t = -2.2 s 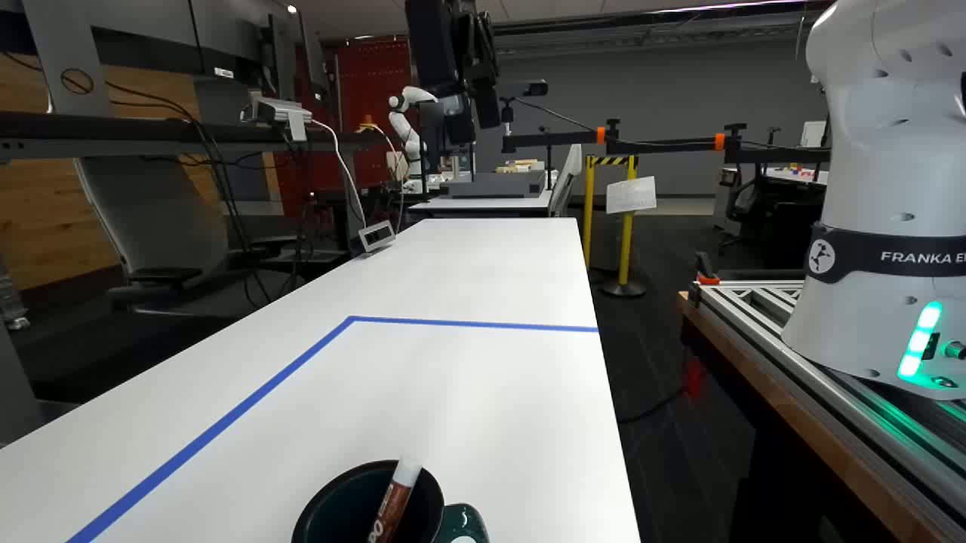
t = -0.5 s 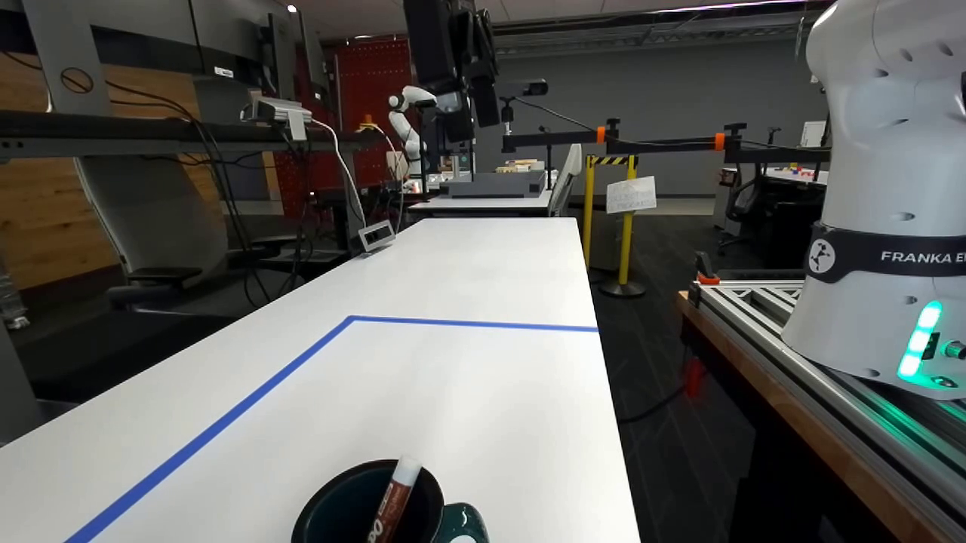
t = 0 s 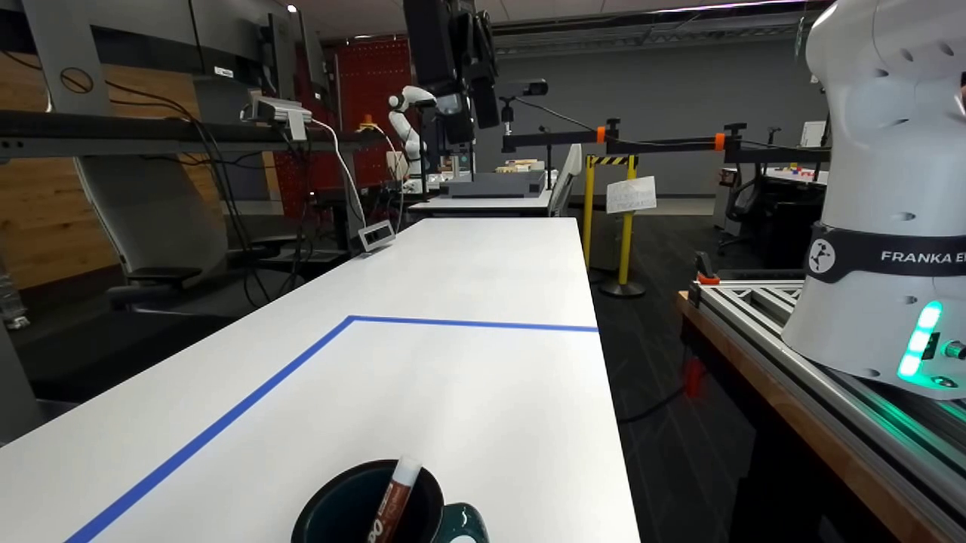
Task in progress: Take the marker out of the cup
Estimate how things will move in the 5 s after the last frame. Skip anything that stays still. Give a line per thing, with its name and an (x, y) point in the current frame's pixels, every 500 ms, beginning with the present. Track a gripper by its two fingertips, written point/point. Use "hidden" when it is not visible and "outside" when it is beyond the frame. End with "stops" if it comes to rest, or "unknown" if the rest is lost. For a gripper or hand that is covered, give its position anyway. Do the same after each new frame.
gripper: (487, 129)/(464, 145) (433, 167)/(422, 192) (405, 238)/(428, 273) (404, 277)/(456, 309) (409, 287)/(462, 319) (397, 331)/(462, 363) (377, 367)/(450, 403) (352, 399)/(424, 437) (358, 419)/(433, 458) (377, 444)/(417, 467) (381, 475)/(407, 492)

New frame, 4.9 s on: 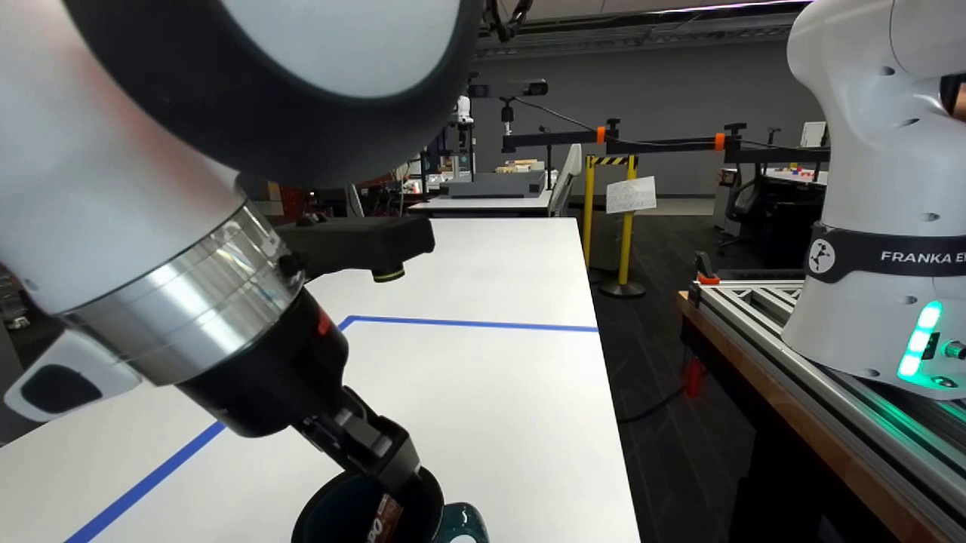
brown Expo marker: (383, 523) (388, 521) (387, 518) (385, 517) (385, 517) (385, 517) (385, 515) (386, 508) (386, 501) (372, 442) (341, 419)
gripper: (383, 470)/(409, 487) (386, 482)/(393, 487) (418, 435)/(420, 435) (395, 416)/(441, 438) (380, 419)/(436, 447) (381, 437)/(426, 461) (391, 453)/(419, 469) (395, 461)/(412, 470) (405, 421)/(423, 427) (395, 330)/(409, 336) (380, 372)/(388, 381)

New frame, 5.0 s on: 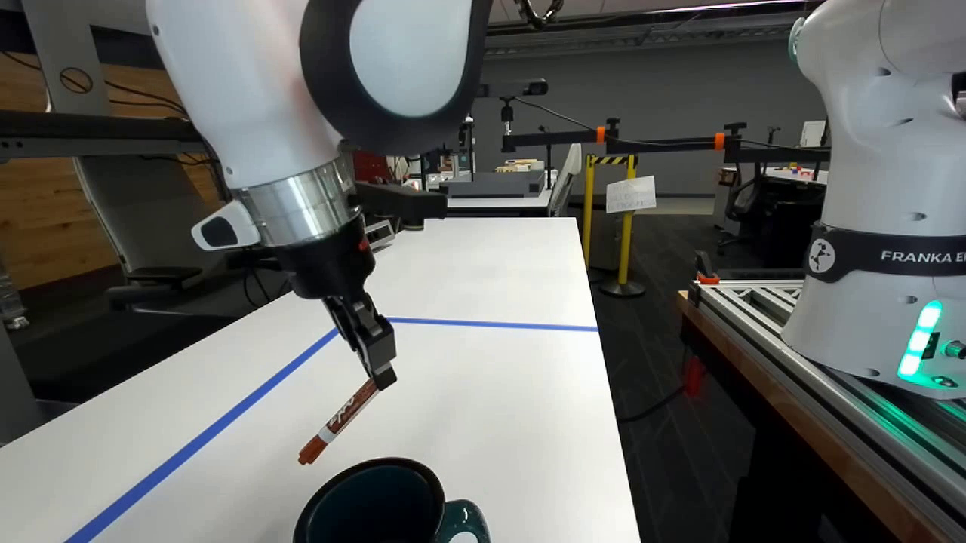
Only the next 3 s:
brown Expo marker: (341, 419) (344, 459) (371, 463) (368, 462) (360, 447) (352, 431) (346, 419)
gripper: (380, 372)/(388, 381) (389, 427)/(396, 437) (407, 413)/(420, 427) (405, 356)/(436, 388) (417, 363)/(422, 406) (403, 351)/(379, 402) (400, 337)/(370, 392)

